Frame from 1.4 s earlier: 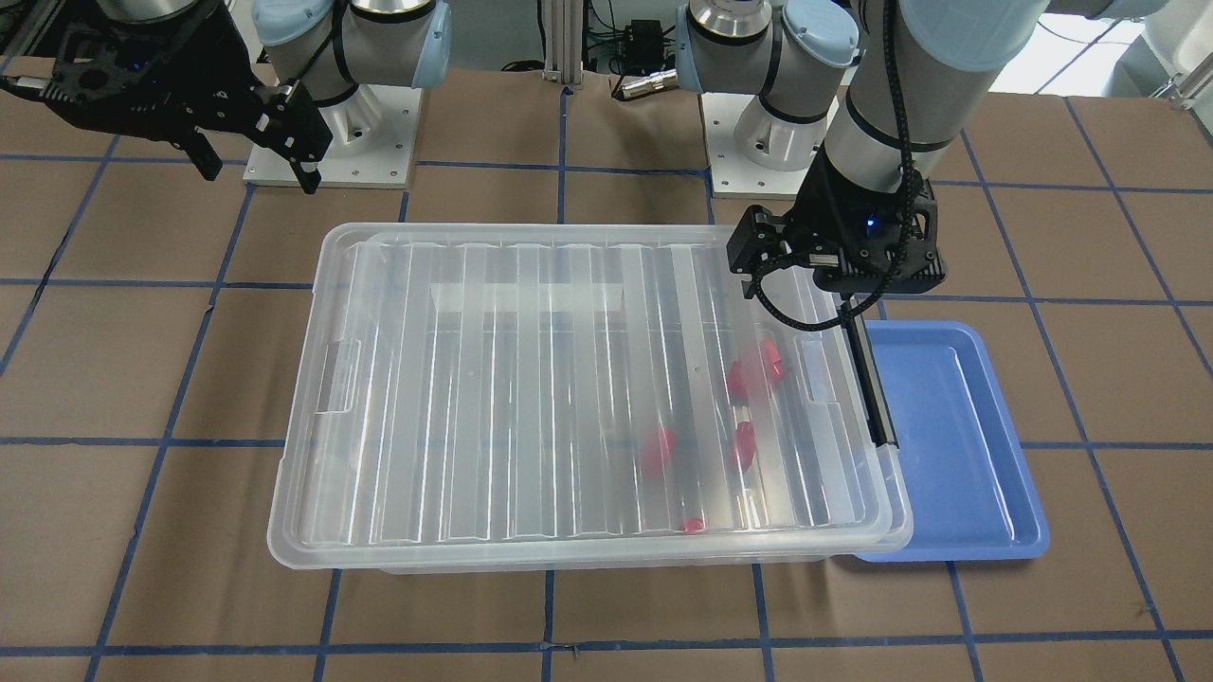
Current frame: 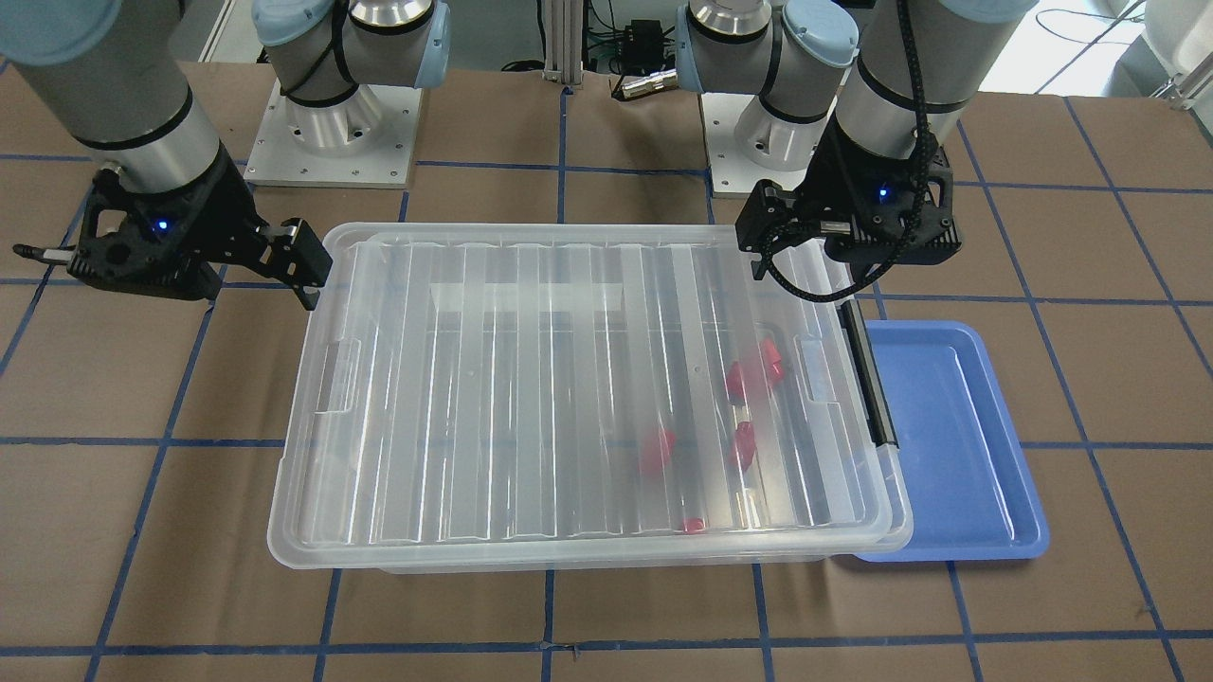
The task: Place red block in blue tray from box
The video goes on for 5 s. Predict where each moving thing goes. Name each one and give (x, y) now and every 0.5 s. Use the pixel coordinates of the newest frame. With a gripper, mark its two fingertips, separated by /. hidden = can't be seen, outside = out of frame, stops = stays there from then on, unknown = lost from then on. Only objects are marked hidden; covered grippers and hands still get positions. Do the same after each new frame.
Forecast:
clear plastic box lid: (584, 390) (584, 390) (584, 390) (581, 390) (572, 390) (541, 390) (492, 390) (444, 389) (396, 388) (388, 388) (383, 388)
robot's left gripper: (851, 272)/(761, 270) (855, 258)/(764, 255) (854, 264)/(764, 260) (853, 266)/(763, 262) (856, 261)/(765, 258) stops
robot's right gripper: (311, 303)/(221, 292) (314, 355)/(227, 346) (311, 374)/(229, 364) (316, 381)/(235, 372) (311, 389)/(229, 379) (279, 394)/(196, 384) (226, 394)/(140, 386) (171, 392)/(80, 388) (124, 389)/(29, 387) (106, 389)/(7, 387) (107, 389)/(8, 387)

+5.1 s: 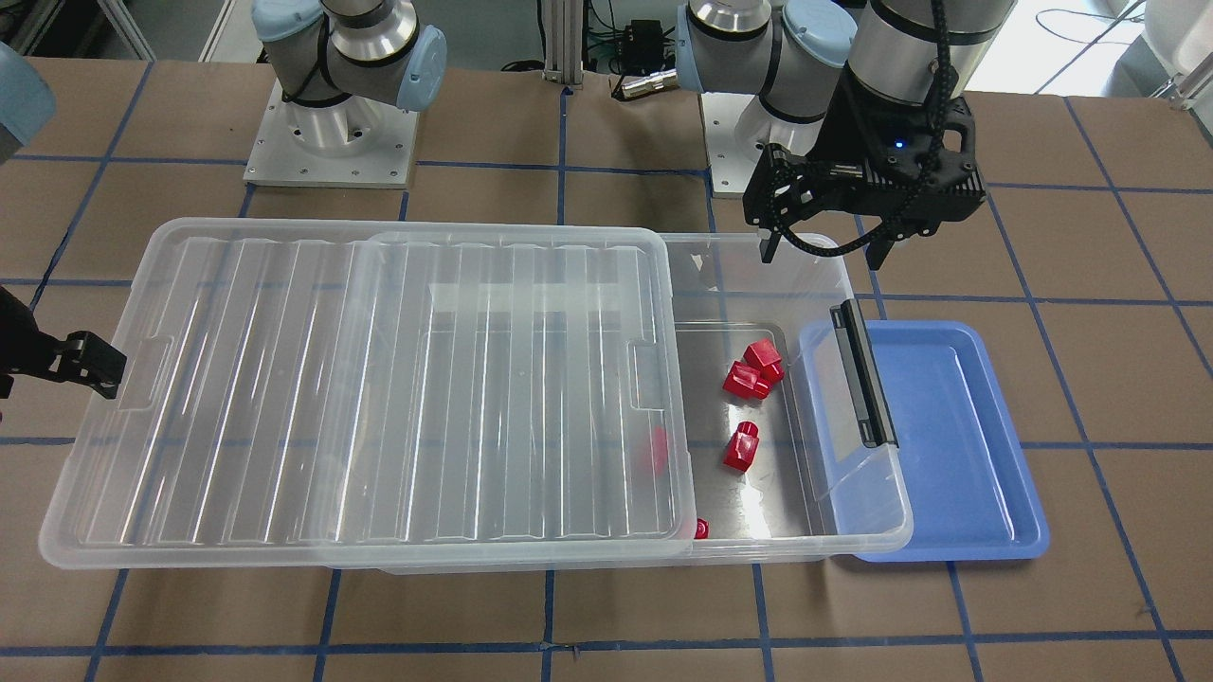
red block: (741, 445) (741, 445) (741, 445) (741, 445) (741, 445) (741, 445) (741, 445) (744, 450) (747, 455) (770, 434) (803, 418)
robot's left gripper: (866, 261)/(769, 254) (853, 329)/(760, 320) (827, 387)/(745, 376) (801, 412)/(727, 402) (789, 422)/(718, 413) (781, 437)/(713, 428) (780, 446)/(714, 437) (771, 452)/(718, 445) (760, 458)/(734, 454) (776, 450)/(748, 446) (816, 401)/(786, 400)
robot's right gripper: (107, 389)/(9, 387) (107, 388)/(8, 387) (105, 387)/(6, 385) (102, 369)/(1, 365) (120, 313)/(20, 299) (167, 261)/(70, 243) (213, 249)/(117, 233) stops

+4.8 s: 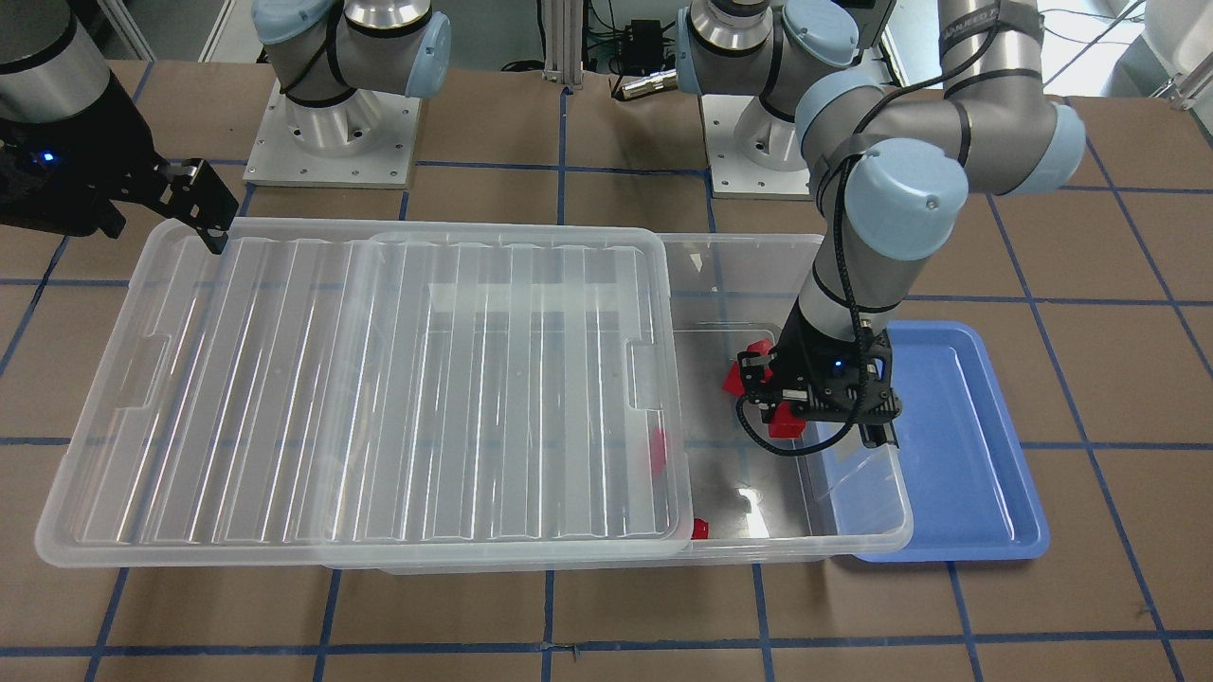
red block: (787, 419) (842, 417) (897, 415) (936, 412) (918, 410) stops
robot's left gripper: (797, 419)/(767, 418) (897, 381)/(866, 383) (958, 400)/(933, 400) (938, 415)/(917, 415) (945, 416)/(913, 416) (1010, 384)/(942, 383) (974, 333)/(892, 330) (874, 286)/(788, 285) stops
robot's right gripper: (217, 246)/(122, 230) (218, 246)/(123, 229) (218, 247)/(123, 231) (218, 250)/(123, 235) (216, 254)/(120, 239) (183, 258)/(85, 245) (81, 291)/outside (27, 343)/outside (51, 360)/outside (93, 365)/(3, 369) (107, 367)/(19, 368)

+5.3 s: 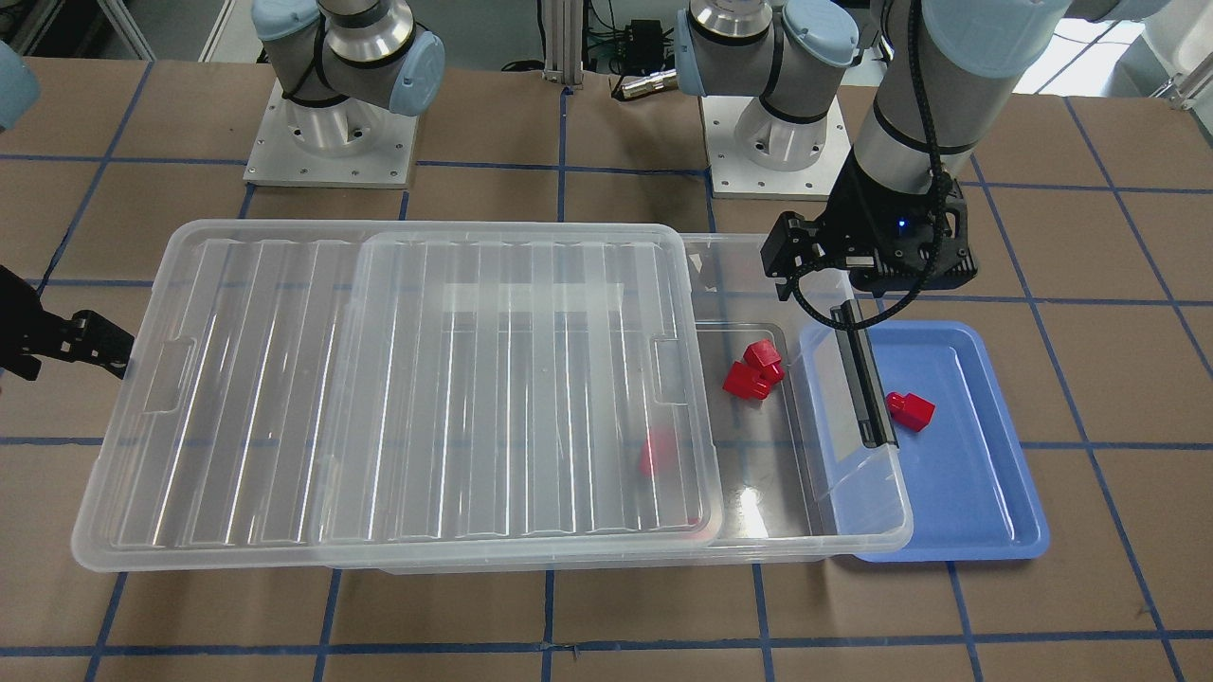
clear plastic box lid: (409, 390) (465, 390) (517, 390) (553, 390) (566, 390) (578, 390) (583, 390) stops
robot's left gripper: (871, 288)/(786, 291) (872, 292)/(786, 295) (875, 290)/(790, 293) (877, 288)/(791, 292) (880, 285)/(793, 288) (882, 283)/(795, 287) (883, 283)/(796, 286) (884, 283)/(797, 286) (890, 281)/(803, 284) (893, 277)/(804, 280) (890, 269)/(801, 271)
robot's right gripper: (124, 370)/(37, 370) (175, 380)/(90, 373) (231, 384)/(148, 373) (267, 385)/(185, 371) (276, 385)/(195, 371) (289, 384)/(208, 370) (288, 384)/(205, 370) (261, 337)/(171, 321) (292, 235)/(197, 221) (318, 228)/(225, 216) (323, 231)/(232, 220)

